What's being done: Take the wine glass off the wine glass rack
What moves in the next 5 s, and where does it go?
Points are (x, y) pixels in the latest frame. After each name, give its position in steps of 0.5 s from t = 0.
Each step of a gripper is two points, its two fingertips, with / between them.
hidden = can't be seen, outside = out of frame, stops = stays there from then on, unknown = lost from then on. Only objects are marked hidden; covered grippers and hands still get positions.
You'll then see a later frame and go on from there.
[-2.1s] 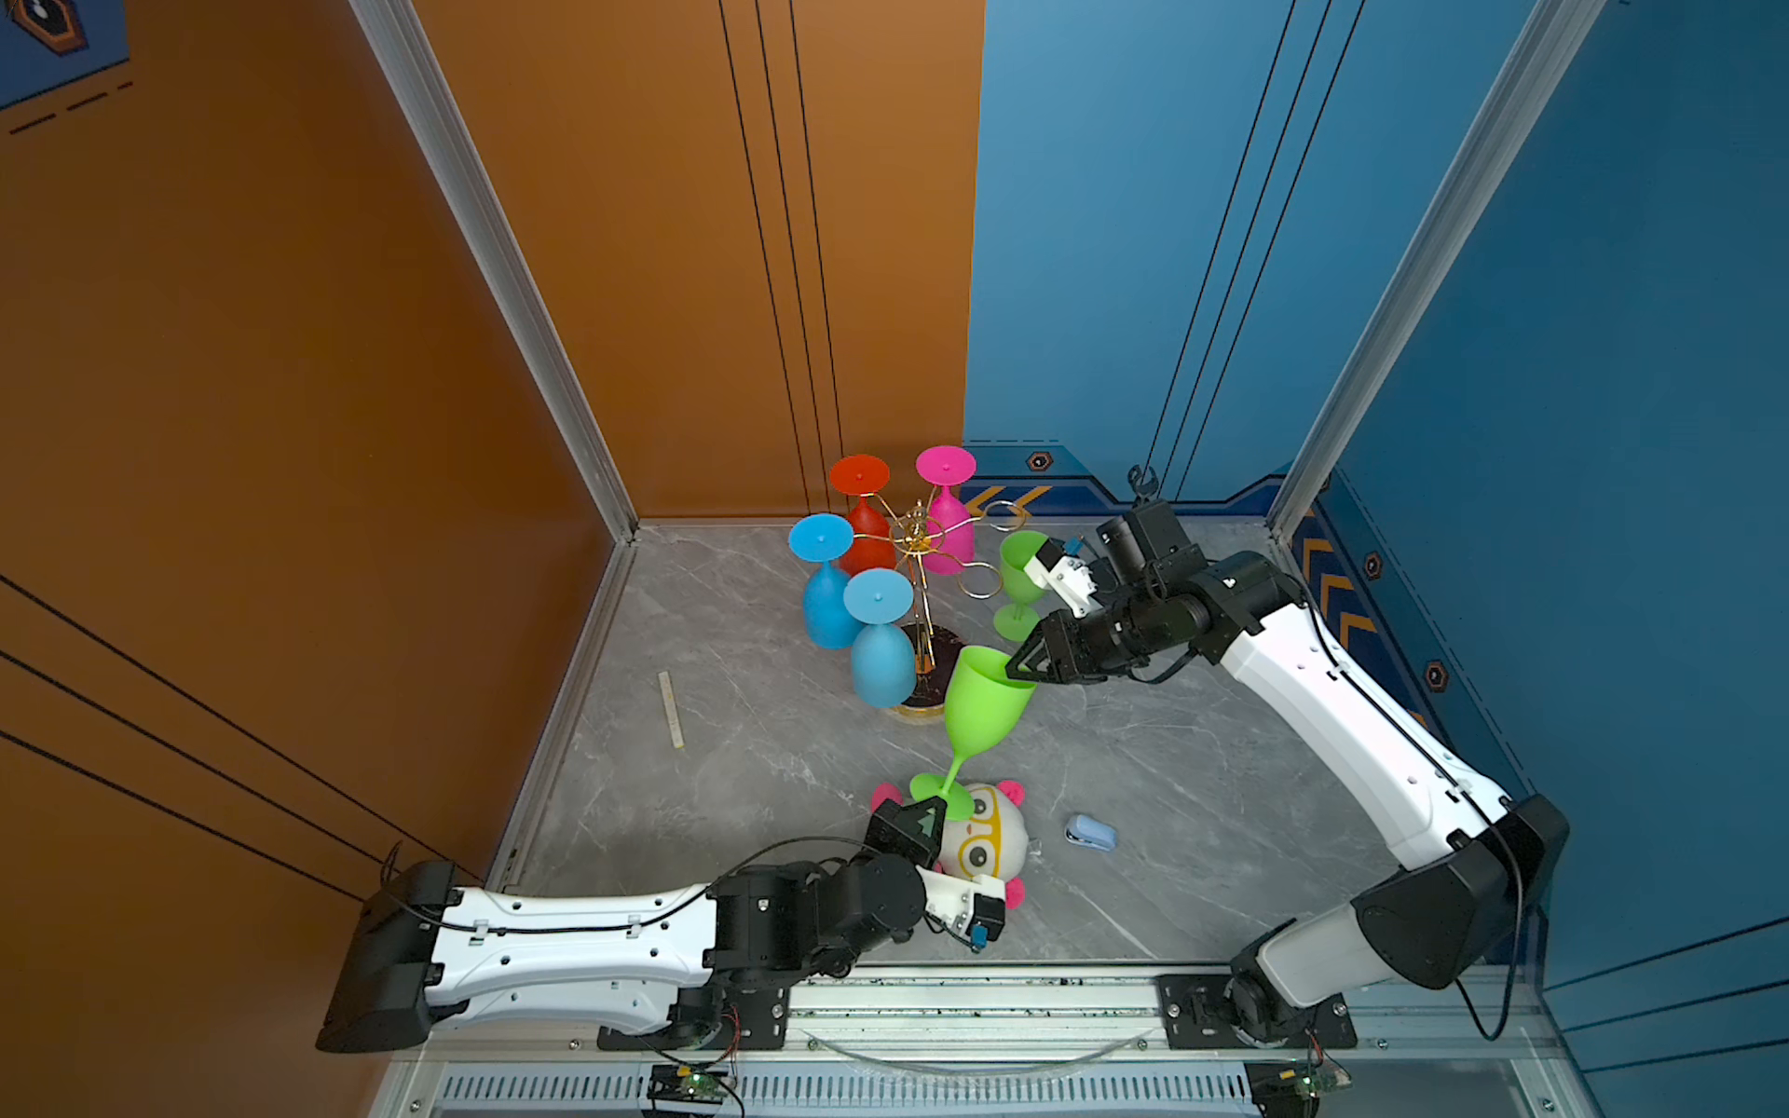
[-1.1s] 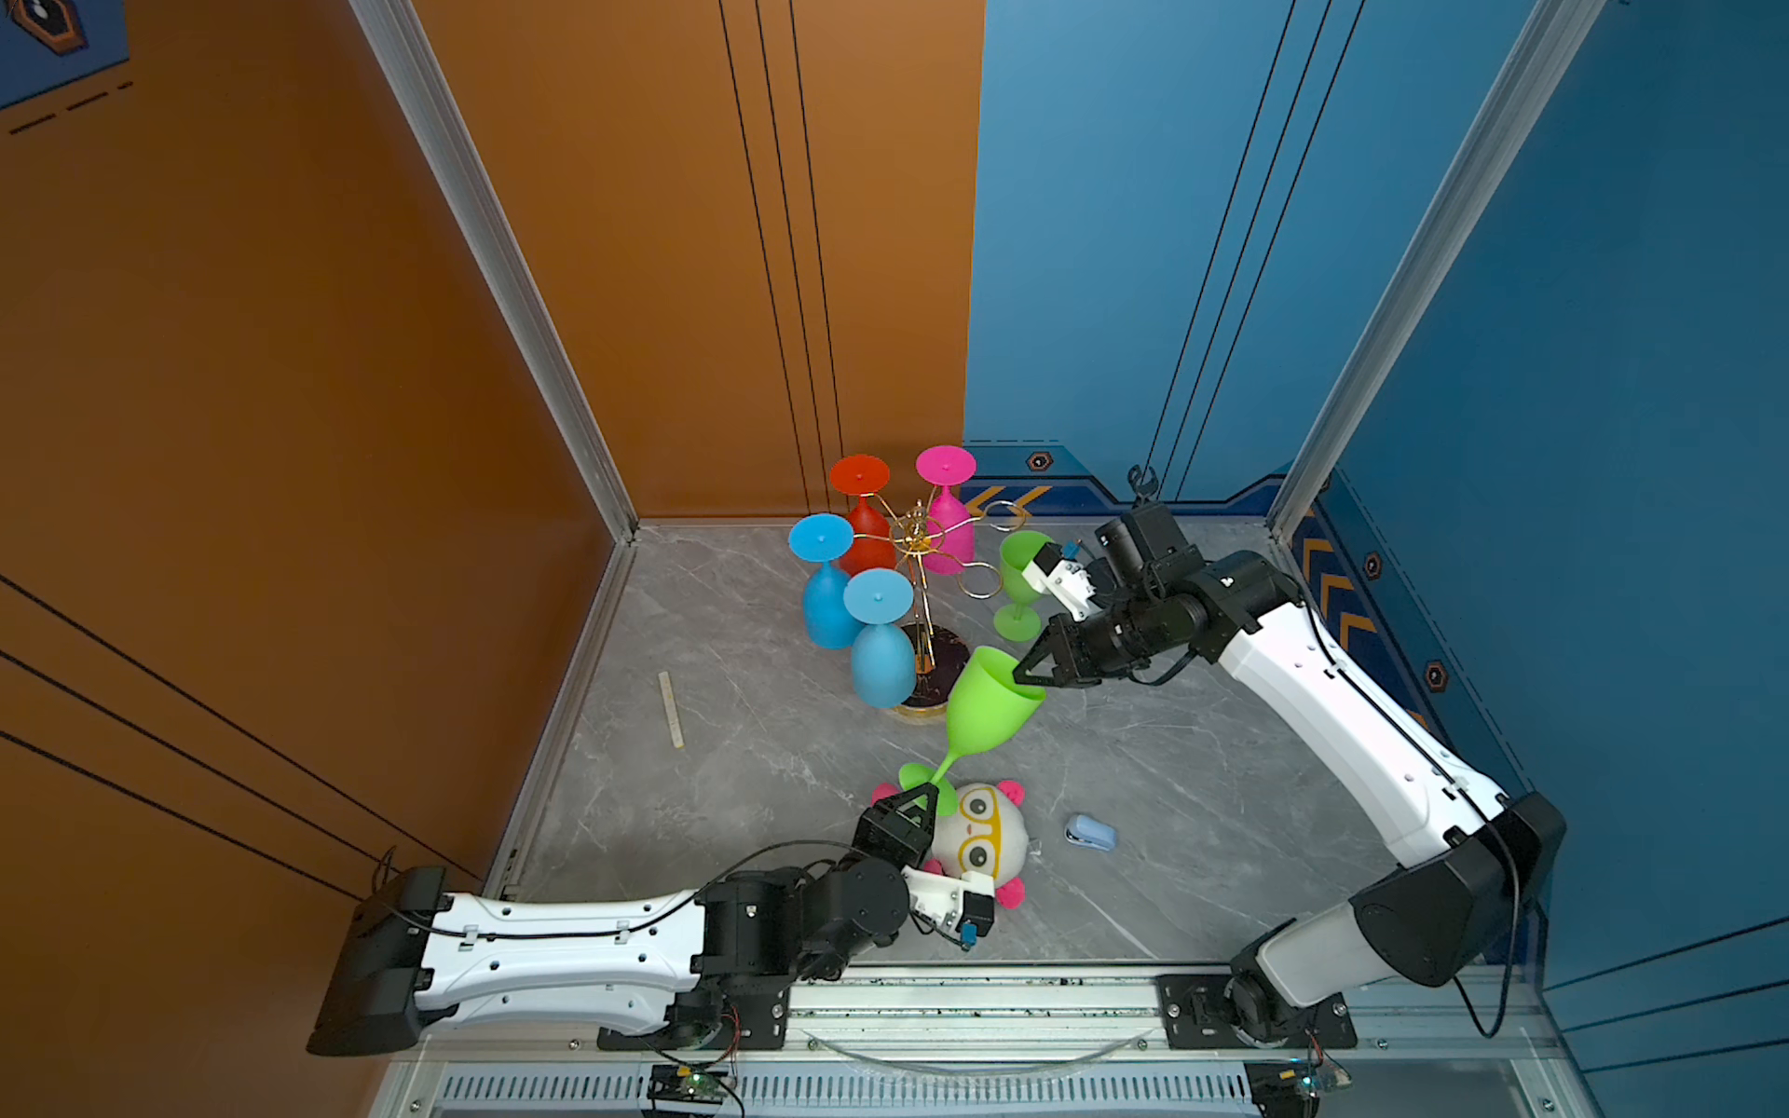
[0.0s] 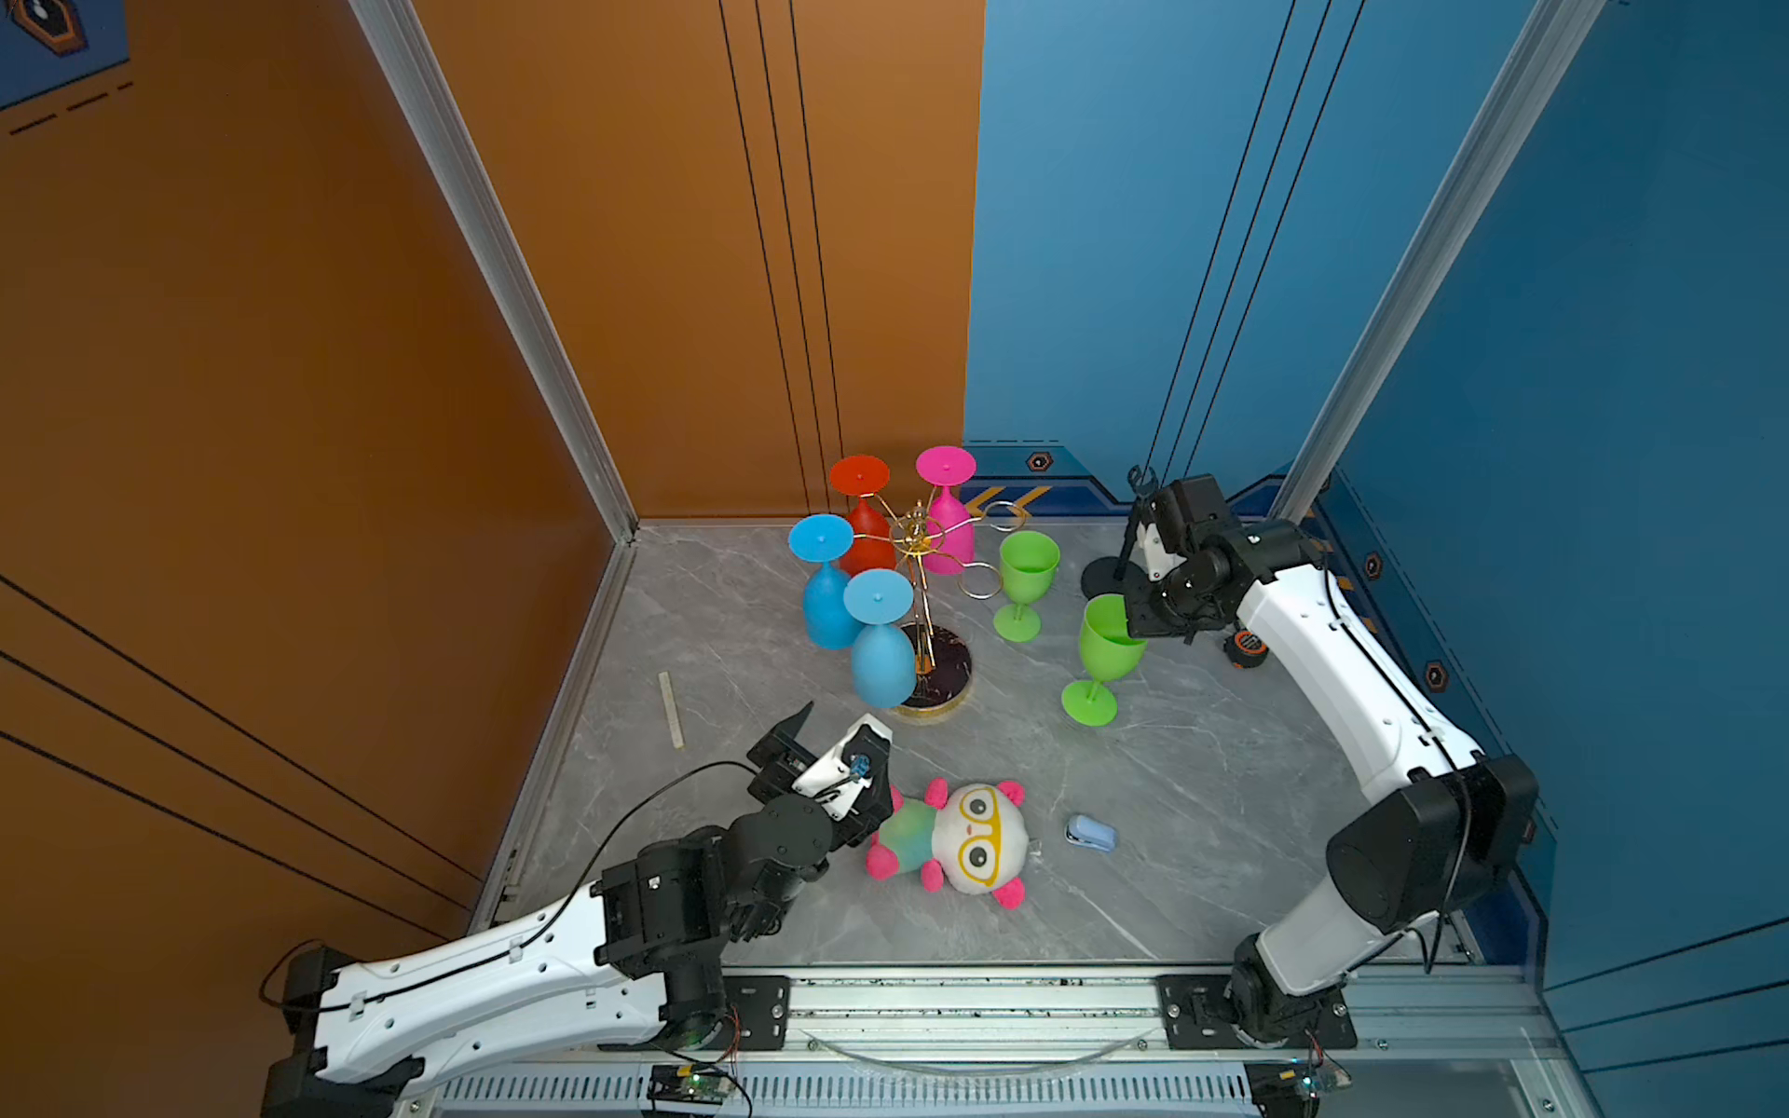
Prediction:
green wine glass: (1104, 654) (1099, 624) (1093, 595) (1088, 590) stops
robot's left gripper: (811, 706)/(880, 758) (771, 712)/(850, 754) (775, 717)/(850, 760) (772, 716)/(848, 759) (772, 717)/(848, 760) (775, 717)/(849, 759) (750, 686)/(830, 707) (797, 645)/(861, 650) (810, 614)/(838, 597) (841, 615)/(858, 600) (854, 605)/(862, 596)
robot's right gripper: (1144, 620)/(1146, 620) (1130, 580)/(1131, 580) (1127, 561)/(1128, 561) (1121, 562)/(1123, 562) (1120, 554)/(1122, 554) (1102, 551)/(1133, 552) (1106, 522)/(1167, 523) (1069, 613)/(1121, 610) (1065, 644)/(1114, 638) stops

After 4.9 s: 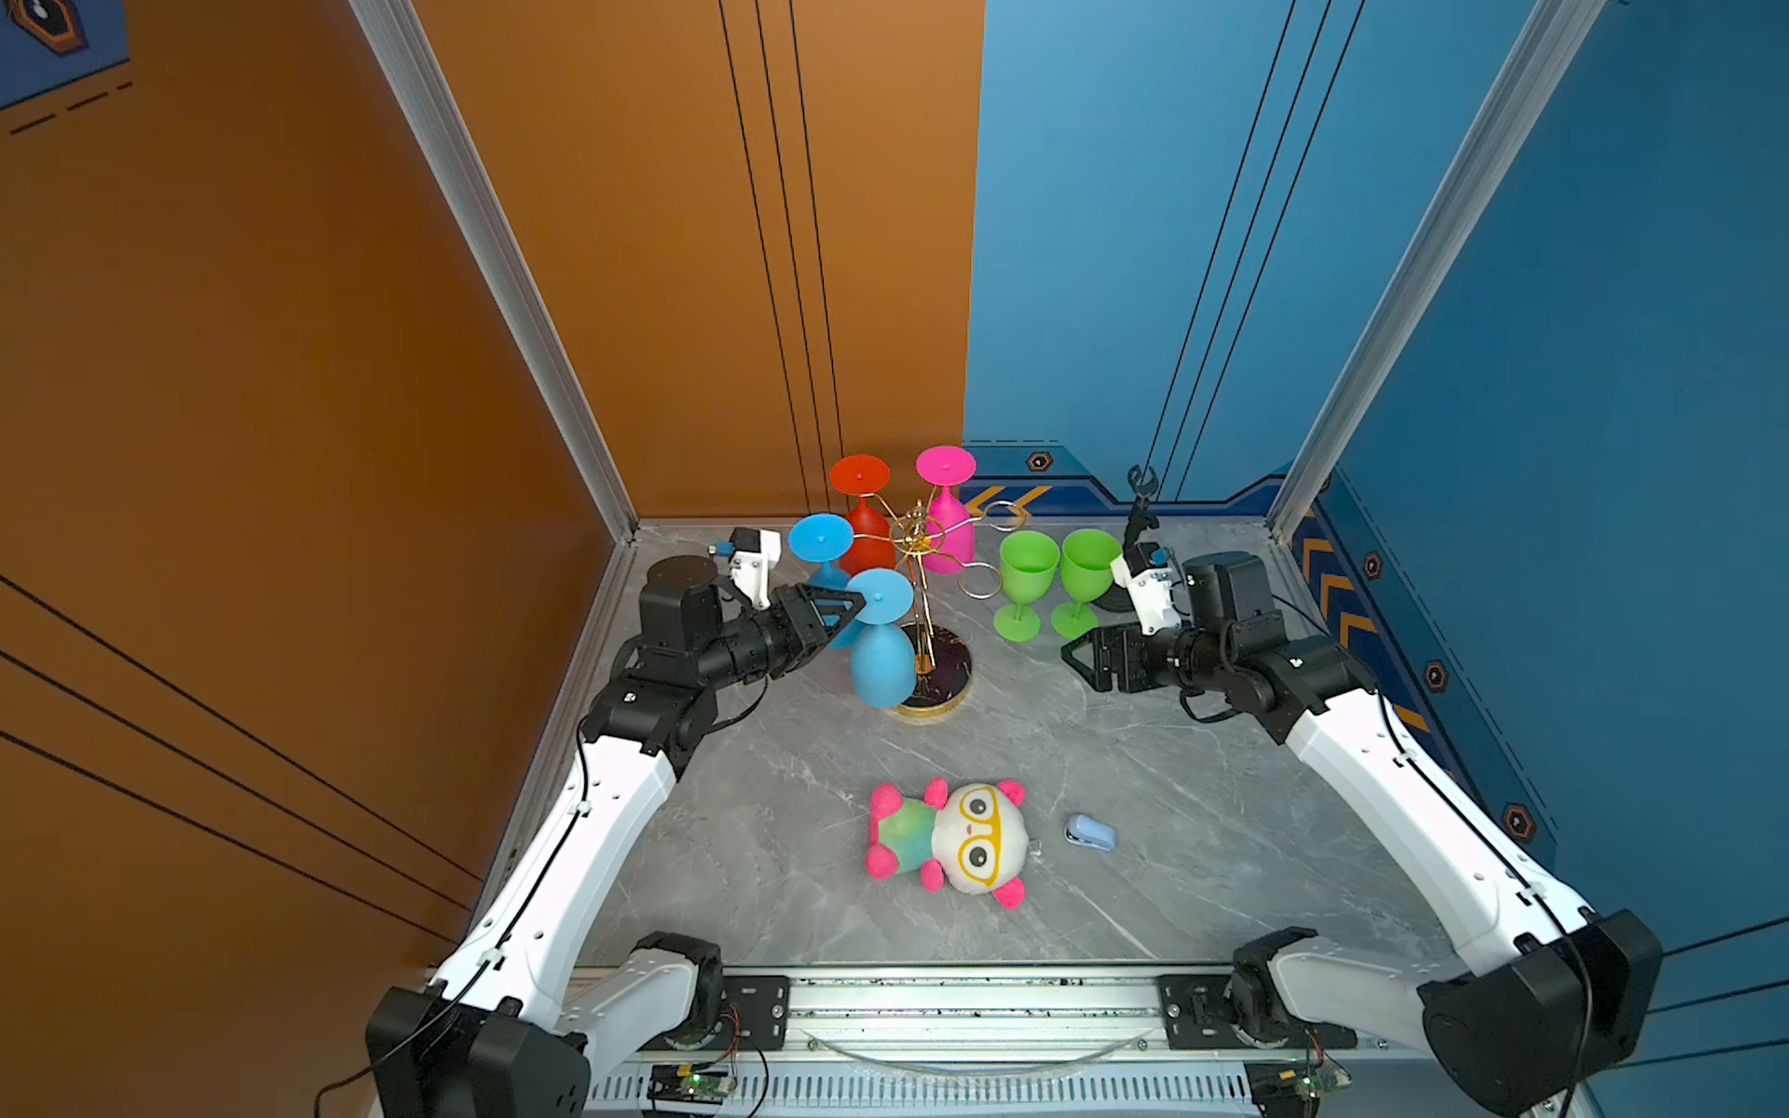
light blue wine glass: (881, 640) (883, 637) (889, 637) (888, 632) (873, 619) (882, 611) (888, 604) (886, 599) (866, 592) (843, 612) (846, 636)
robot's left gripper: (851, 610)/(862, 599) (857, 605)/(863, 599) (857, 608)/(866, 599) (862, 601)/(865, 598) (862, 597)/(863, 595) (865, 588)/(866, 586) (871, 570)/(872, 568) (868, 561)/(869, 559) (847, 557)/(848, 556) (817, 586)/(817, 585) (818, 628)/(818, 627)

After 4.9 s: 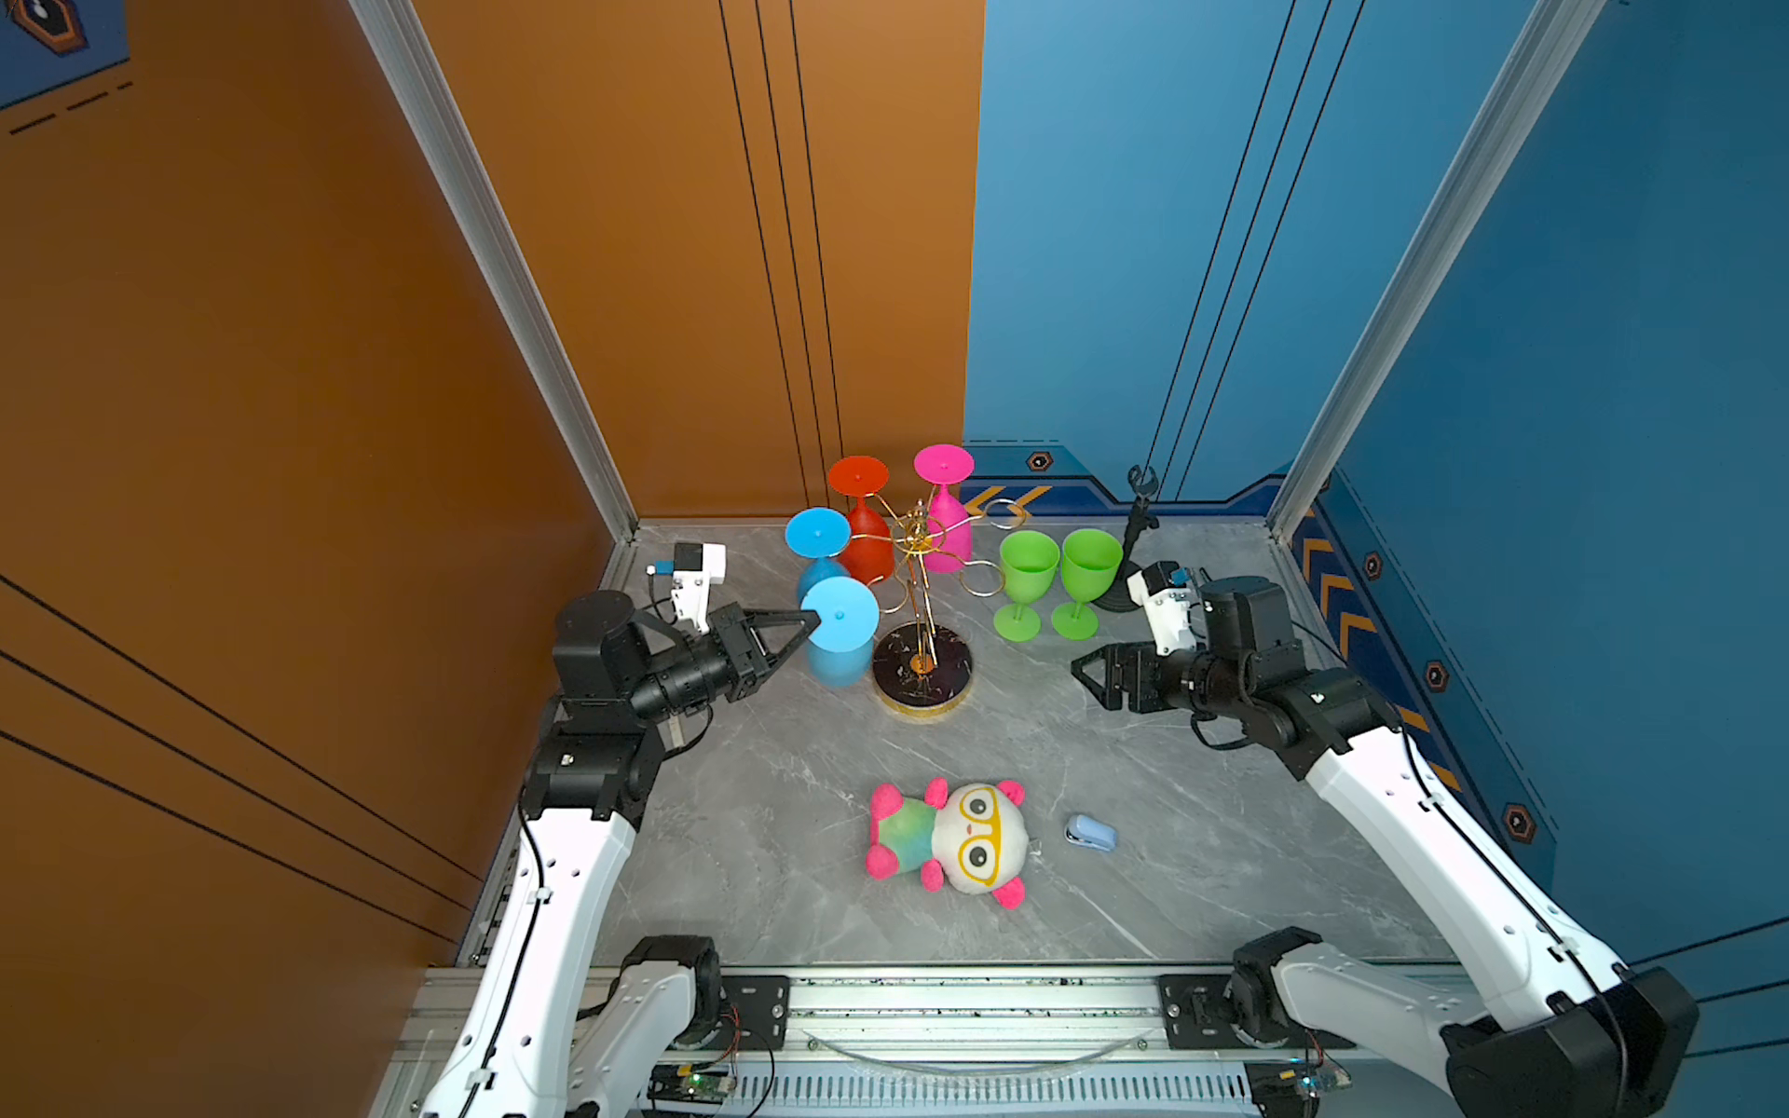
light blue wine glass: (839, 629) (892, 679) (943, 715) (966, 732) (979, 732) (969, 714) (967, 708) (967, 713) (967, 704) (1006, 676) (1051, 646)
robot's left gripper: (816, 619)/(816, 618) (866, 682)/(866, 682) (935, 755)/(936, 758) (965, 832)/(965, 835) (957, 819)/(957, 822) (928, 796)/(927, 798) (915, 788)/(914, 789) (912, 788)/(911, 790) (920, 779)/(911, 792) (926, 759)/(927, 789) (852, 681)/(900, 720)
robot's right gripper: (1074, 668)/(1122, 664) (1069, 668)/(1117, 667) (1063, 665)/(1111, 666) (1044, 657)/(1089, 658) (1022, 654)/(1064, 653) (1004, 668)/(1036, 665) (999, 675)/(1012, 674) (1001, 679)/(1003, 679) (1005, 673)/(1006, 673) (1045, 647)/(1046, 647) (1091, 620)/(1093, 619)

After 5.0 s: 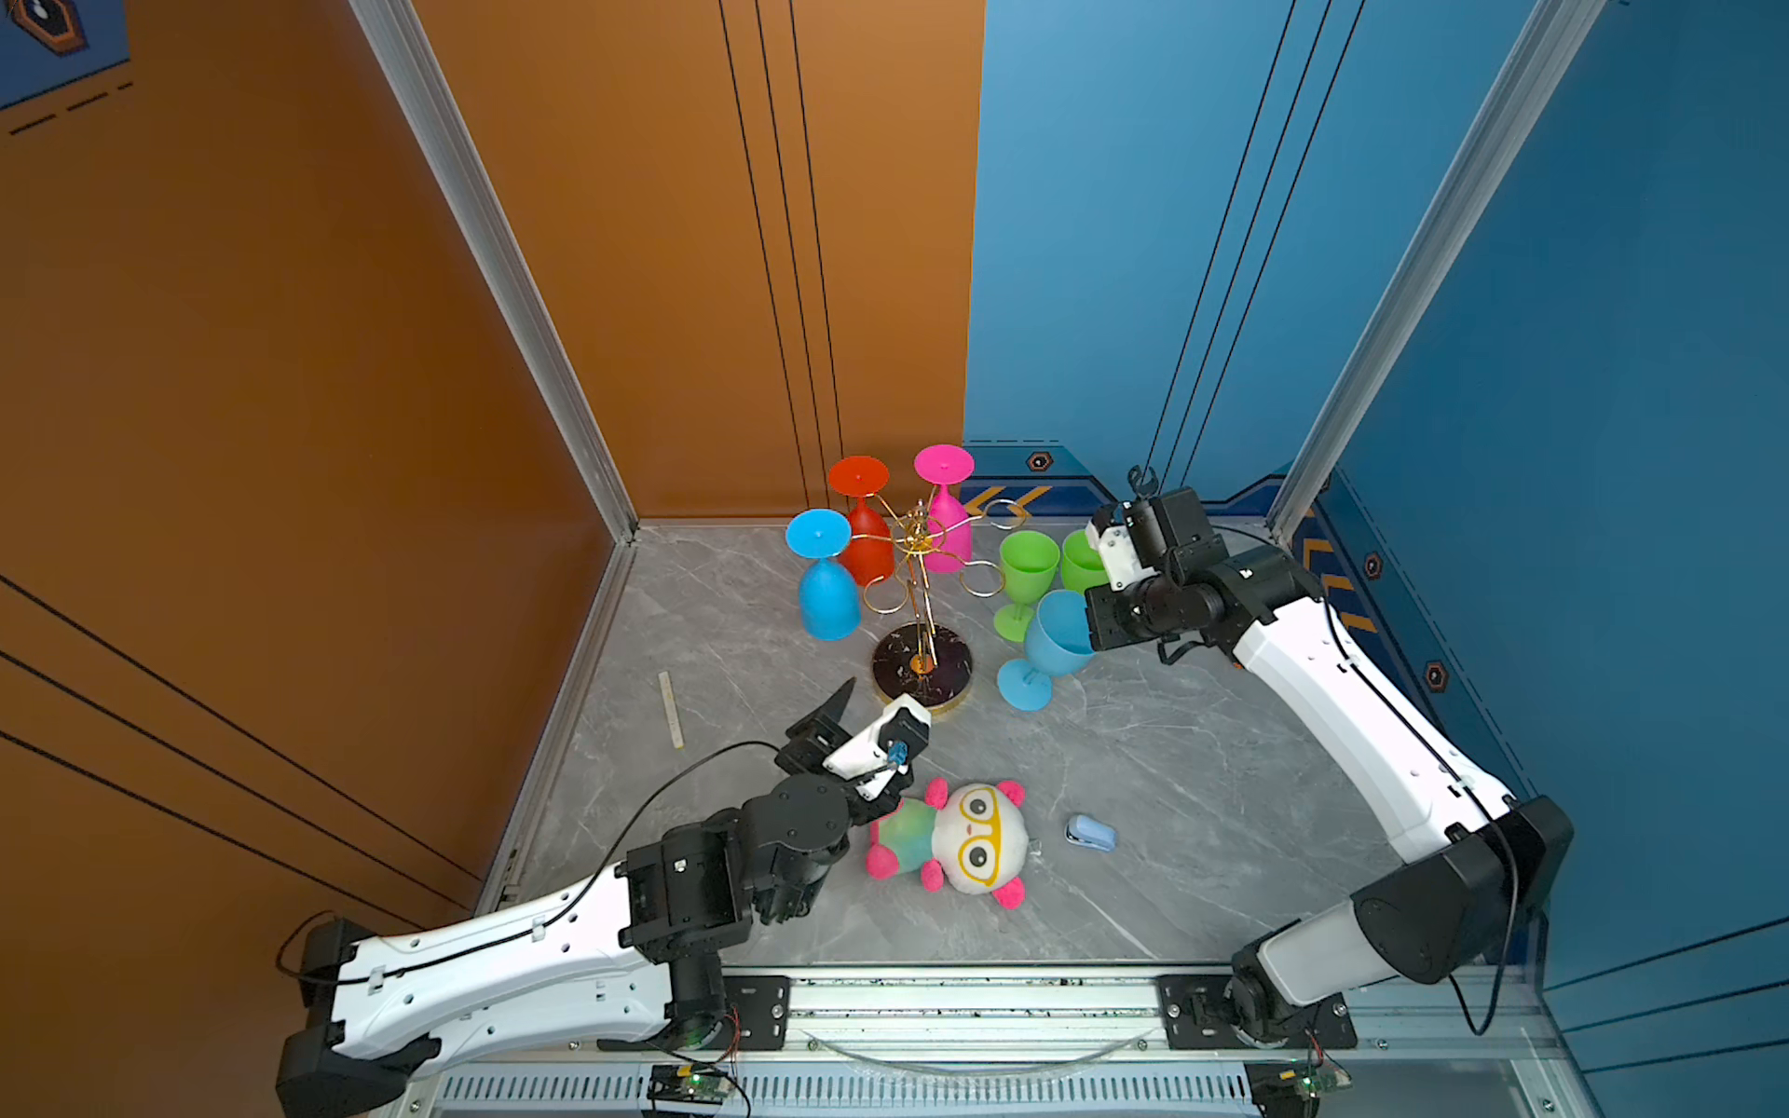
robot's left gripper: (852, 681)/(900, 720) (775, 679)/(833, 700) (745, 694)/(803, 702) (726, 700)/(783, 701) (725, 701)/(782, 700) (725, 691)/(780, 686) (731, 644)/(773, 628) (762, 586)/(789, 569) (773, 562)/(796, 546) (796, 555)/(809, 543) (801, 540)/(805, 537)
robot's right gripper: (1091, 620)/(1093, 619) (1078, 611)/(1080, 611) (1065, 608)/(1067, 608) (1060, 603)/(1061, 603) (1056, 608)/(1061, 607) (1039, 603)/(1079, 595) (1055, 618)/(1118, 607) (1060, 664)/(1115, 653) (1062, 669)/(1117, 660) stops

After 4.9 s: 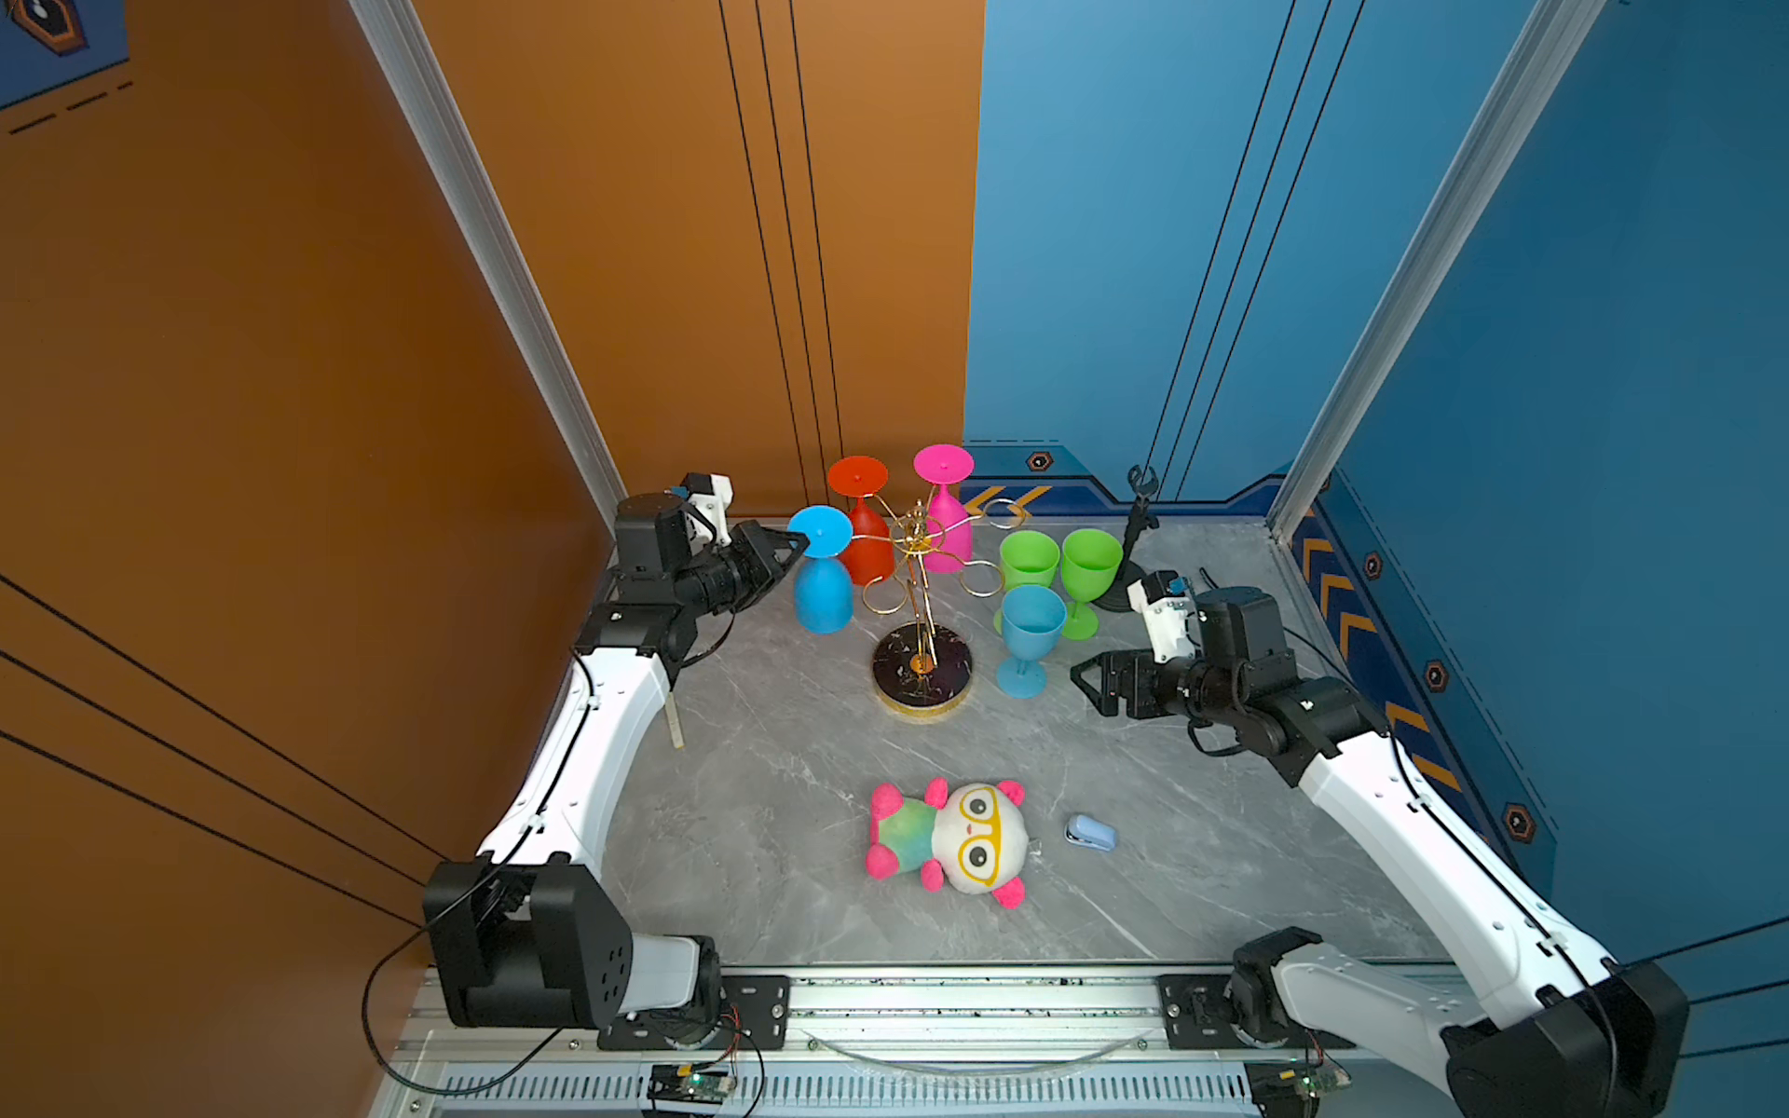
bright blue wine glass: (822, 570) (809, 552) (819, 553) (835, 553) (845, 549) (843, 533) (795, 526) (727, 575) (749, 654) (816, 689) (888, 711)
robot's left gripper: (801, 544)/(806, 539) (805, 531)/(806, 529) (812, 529)/(813, 528) (825, 531)/(826, 529) (831, 522)/(832, 521) (831, 503)/(832, 501) (785, 495)/(786, 494) (729, 546)/(730, 544) (749, 657)/(751, 656) (864, 744)/(865, 745) (948, 802)/(949, 805)

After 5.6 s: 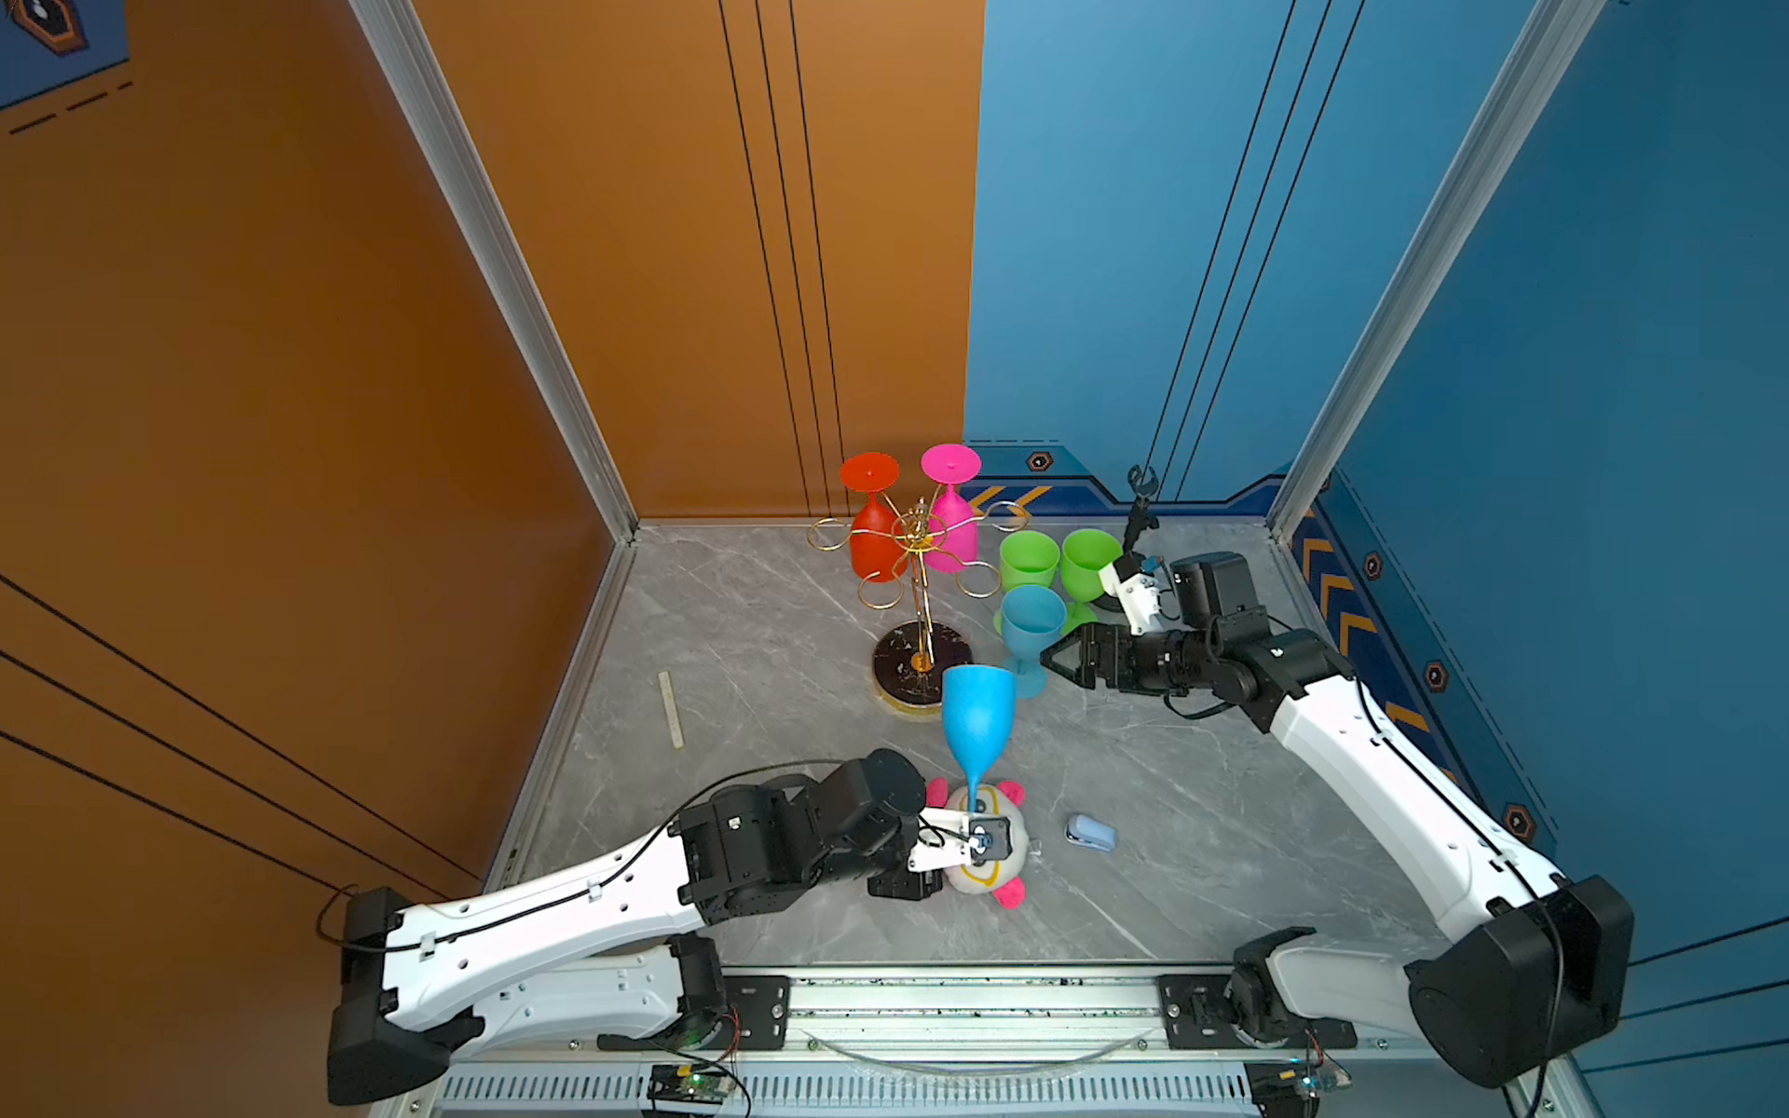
bright blue wine glass: (976, 738) (987, 727) (984, 716) (987, 710) (987, 708) (1013, 686) (1059, 664) (1096, 656) (1106, 641) (1102, 634) (1099, 629)
robot's left gripper: (960, 824)/(960, 827) (952, 814)/(952, 817) (941, 794)/(941, 796) (936, 784)/(935, 785) (936, 772)/(928, 783) (939, 761)/(929, 791) (891, 725)/(917, 767) (791, 695)/(854, 736) (759, 701)/(833, 738) stops
robot's right gripper: (1043, 659)/(1088, 666) (1028, 642)/(1067, 646) (1013, 664)/(1038, 664) (1013, 672)/(1022, 673) (1017, 675)/(1019, 675) (1041, 663)/(1043, 663) (1099, 641)/(1102, 641) (1136, 636)/(1138, 636) (1141, 609)/(1143, 609) stops

